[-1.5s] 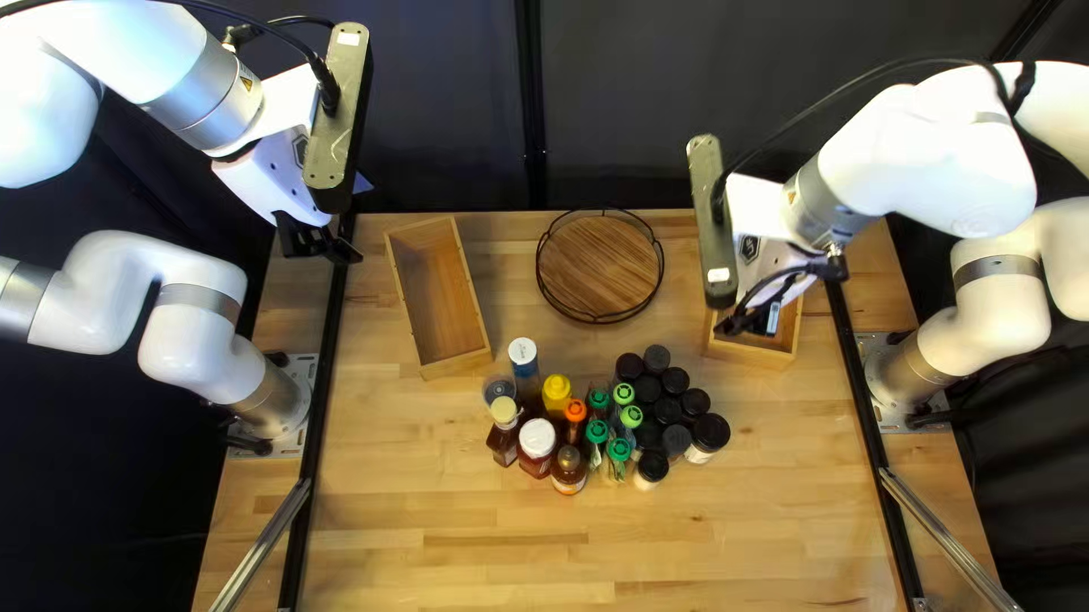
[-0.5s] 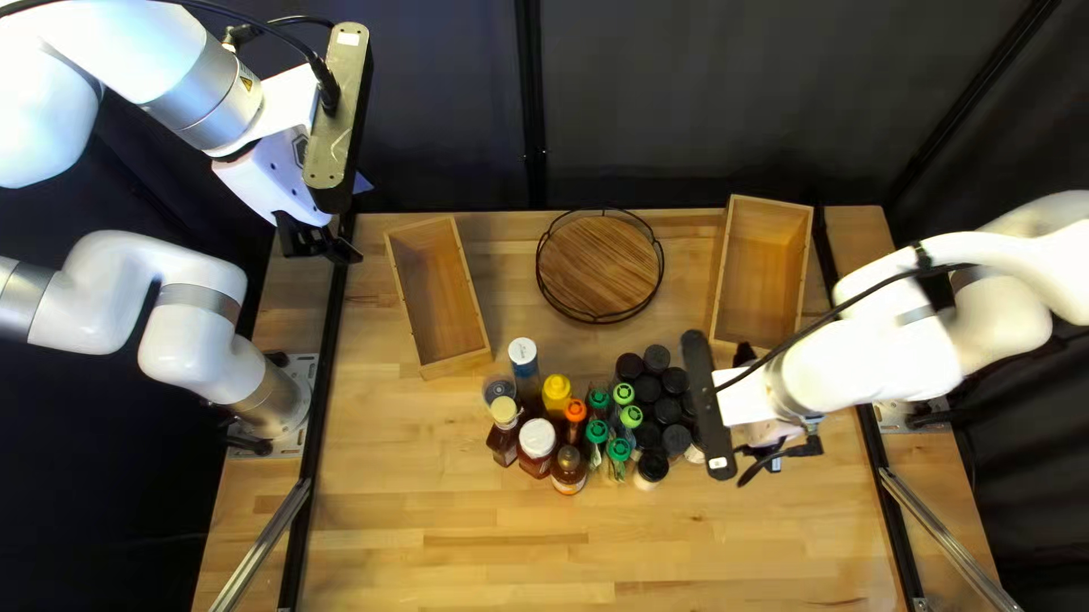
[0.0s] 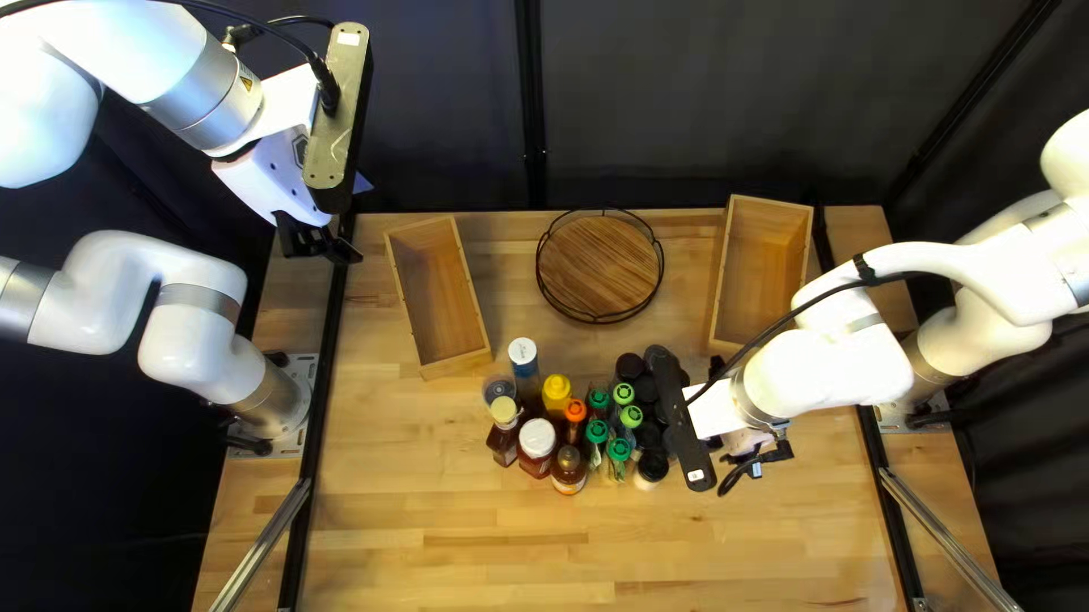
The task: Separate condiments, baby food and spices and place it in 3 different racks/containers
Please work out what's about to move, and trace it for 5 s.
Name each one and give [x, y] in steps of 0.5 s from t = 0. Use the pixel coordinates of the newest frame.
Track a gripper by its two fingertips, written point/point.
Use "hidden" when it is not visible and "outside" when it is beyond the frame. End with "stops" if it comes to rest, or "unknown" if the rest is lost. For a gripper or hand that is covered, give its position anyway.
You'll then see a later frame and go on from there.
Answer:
large black-lidded spice jar: [706, 439] [716, 426] [726, 414] [739, 373] [752, 322] [755, 309] stops
robot's right gripper: [726, 452]/[706, 393] [706, 430]/[706, 430] [727, 419]/[727, 419] [766, 311]/[766, 311] [767, 289]/[767, 289] stops

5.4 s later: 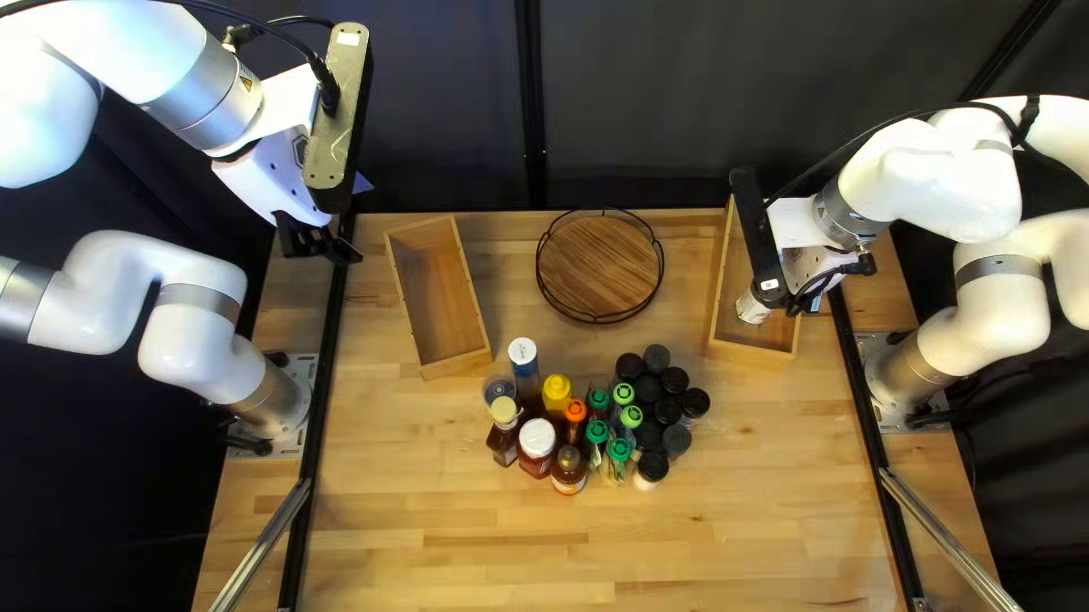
large black-lidded spice jar: [757, 301] [736, 295] [724, 284] [741, 256] [754, 236] [756, 242] [758, 248] [756, 244] [751, 235] stops
robot's right gripper: [770, 281]/[770, 281] [763, 284]/[763, 284] [719, 265]/[719, 265] [752, 218]/[752, 218] [764, 211]/[764, 211] [766, 229]/[766, 229] [767, 253]/[767, 253] [766, 226]/[766, 226] [759, 222]/[759, 222] [756, 233]/[757, 213] [755, 239]/[758, 205]

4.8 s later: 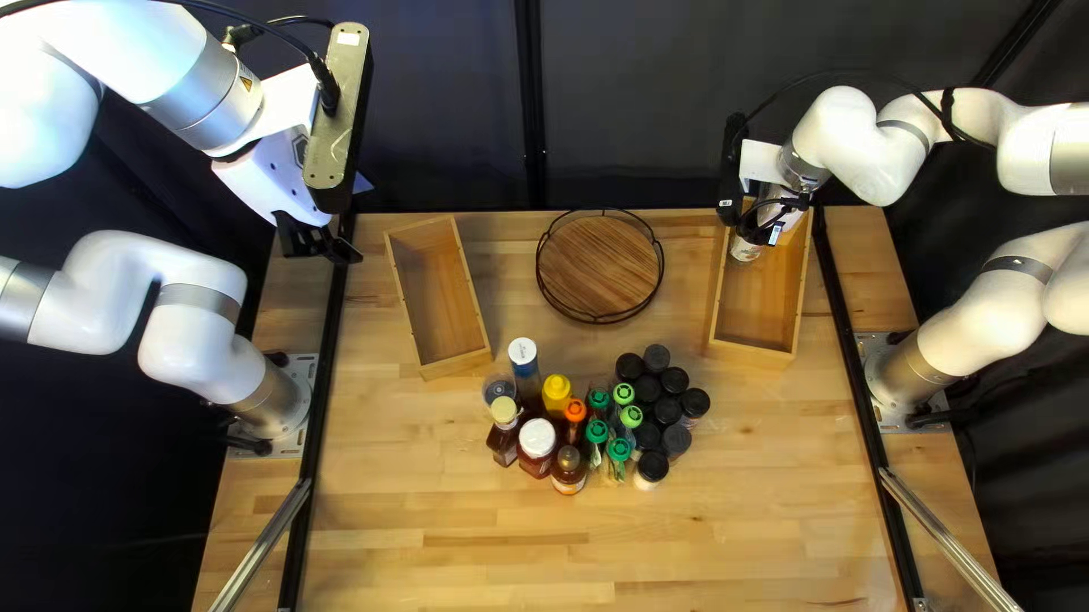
small black-lidded spice jar: [692, 410] [692, 410] [692, 410] [692, 410] [692, 410] [693, 410] [694, 410] [710, 403] [748, 333] [743, 302] [735, 309]
robot's right gripper: [756, 231]/[757, 214] [751, 247]/[754, 202] [765, 257]/[764, 209] [750, 353]/[737, 297] [722, 416]/[718, 358] [711, 421]/[710, 366] [693, 398]/[693, 397] [715, 392]/[715, 392] [763, 320]/[763, 320] [754, 286]/[754, 286] [740, 300]/[740, 300]

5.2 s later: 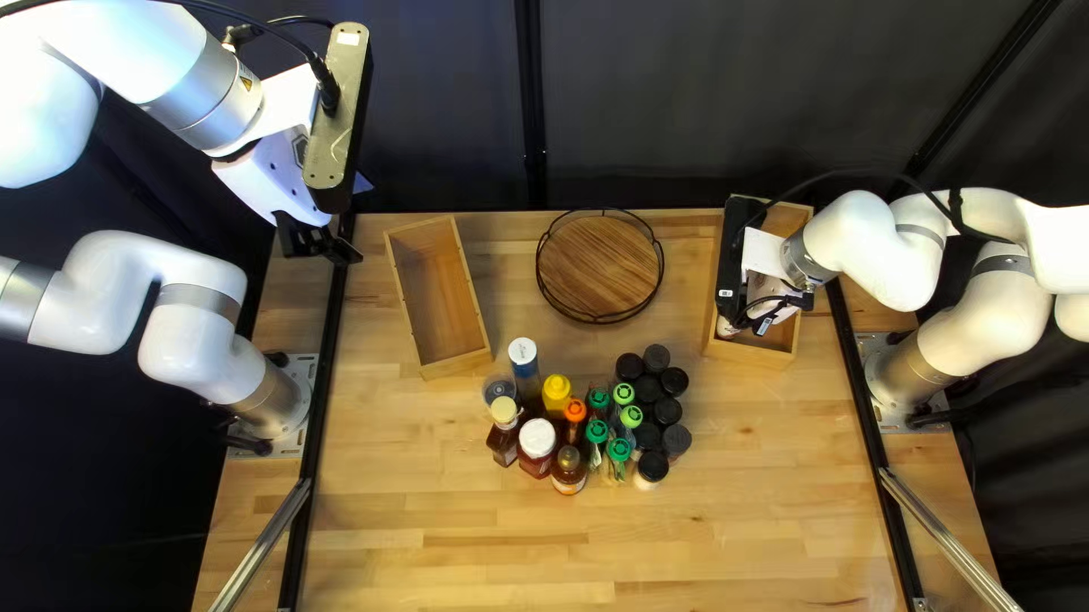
small black-lidded spice jar: [672, 389] [672, 389] [672, 389] [672, 389] [672, 389] [672, 389] hidden hidden hidden [754, 328] [766, 308]
robot's right gripper: [738, 306]/[738, 305] [741, 333]/[744, 285] [747, 341]/[747, 288] [730, 376]/[711, 321] [712, 394]/[691, 342] [699, 400]/[677, 350] [681, 384]/[675, 370] [682, 374]/[682, 374] [730, 352]/[730, 352] [775, 311]/[775, 311] [781, 291]/[781, 291]

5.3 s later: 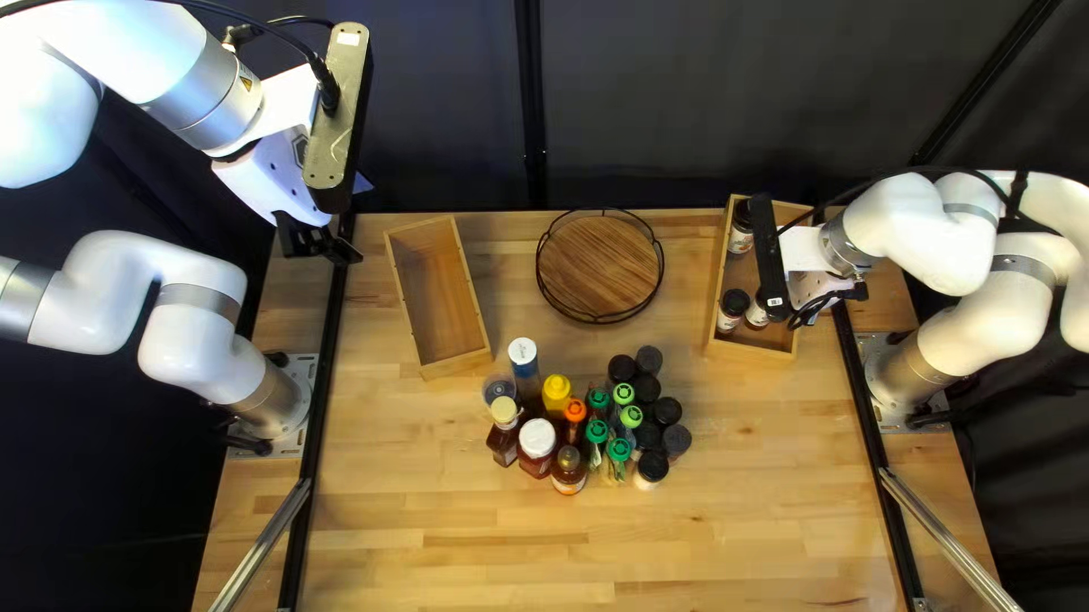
grey-lidded green-label spice jar: [647, 369] [647, 369] [647, 369] [647, 369] [647, 369] hidden hidden hidden [707, 348] [768, 326] [791, 297]
robot's right gripper: [776, 293]/[776, 293] [768, 307]/[768, 305] [776, 335]/[766, 285] [761, 355]/[744, 300] [720, 365]/[691, 315] [682, 371]/[648, 326] [658, 358]/[647, 345] [662, 352]/[662, 351] [719, 332]/[719, 332] [780, 308]/[780, 308] [802, 286]/[802, 286]

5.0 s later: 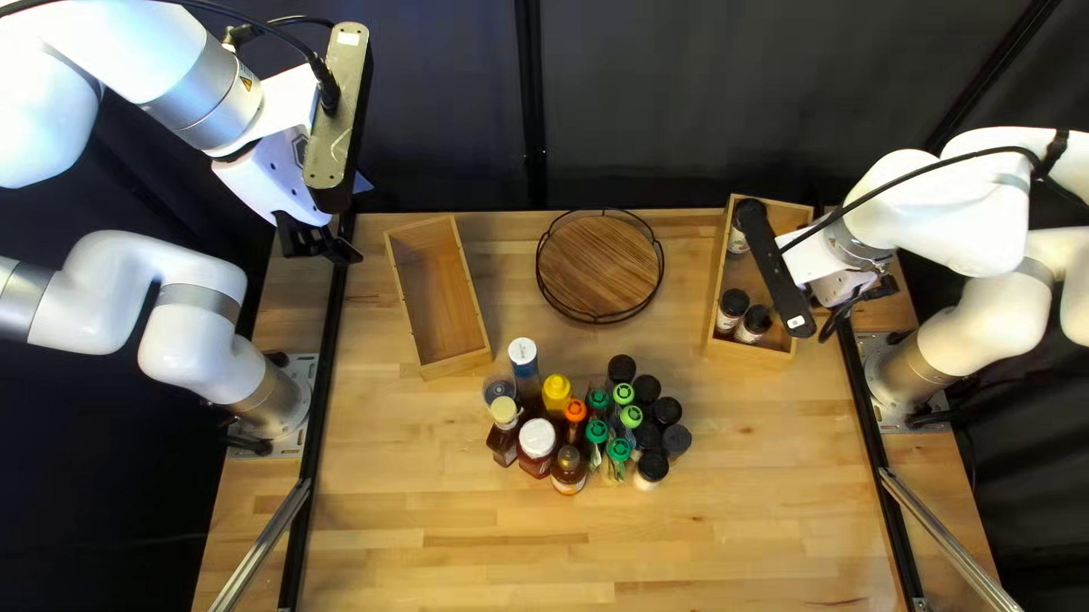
grey-lidded green-label spice jar: [791, 297] [783, 280] [783, 308] [781, 319] [779, 330] [779, 331] [779, 332] hidden [779, 332] [779, 332] hidden
robot's right gripper: [802, 286]/[802, 286] [797, 266]/[797, 266] [791, 289]/[791, 289] [792, 304]/[792, 302] [798, 326]/[786, 296] [805, 337]/[786, 286] [778, 357]/[754, 303] [737, 432]/[728, 372] [716, 474]/[717, 415] [690, 473]/[695, 416] [673, 469]/[677, 415]

